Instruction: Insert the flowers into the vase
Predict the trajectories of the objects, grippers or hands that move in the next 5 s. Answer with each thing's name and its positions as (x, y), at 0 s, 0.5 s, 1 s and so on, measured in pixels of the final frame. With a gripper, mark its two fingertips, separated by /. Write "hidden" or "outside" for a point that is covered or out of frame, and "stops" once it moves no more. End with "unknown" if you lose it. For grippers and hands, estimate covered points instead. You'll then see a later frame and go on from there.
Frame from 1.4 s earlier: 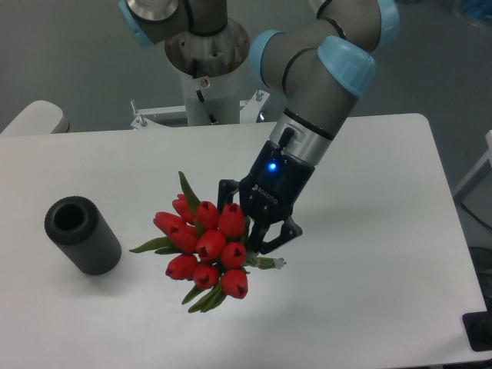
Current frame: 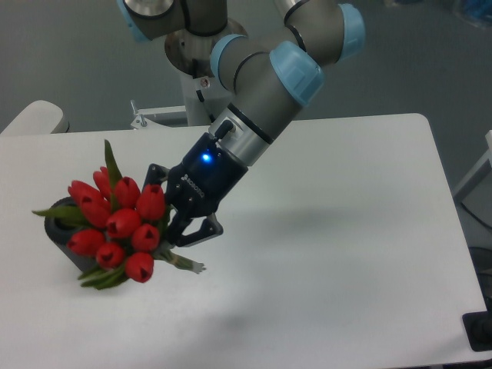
red tulip bouquet: (118, 224) (84, 178) (41, 139) (15, 126) (7, 124) (8, 127) (17, 134) (27, 146) (40, 172) (45, 197) (45, 211)
gripper: (148, 256)/(133, 239) (109, 215)/(96, 197) (61, 179)/(48, 161) (19, 168)/(10, 149) (2, 158)/outside (5, 164)/outside (19, 171)/(13, 151) (30, 177)/(25, 158) (50, 207)/(44, 188) (61, 219)/(55, 197) (74, 230)/(59, 183)

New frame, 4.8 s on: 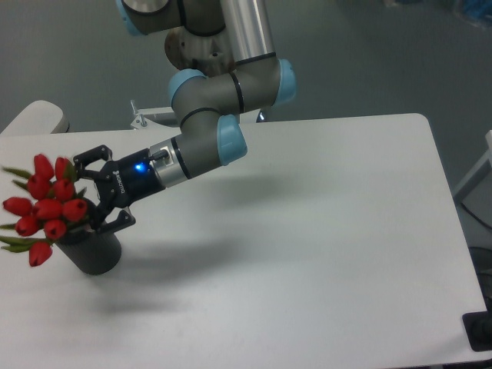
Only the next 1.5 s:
gripper: (71, 228)/(58, 184) (74, 229)/(61, 183) (119, 233)/(102, 192) (232, 223)/(201, 194)

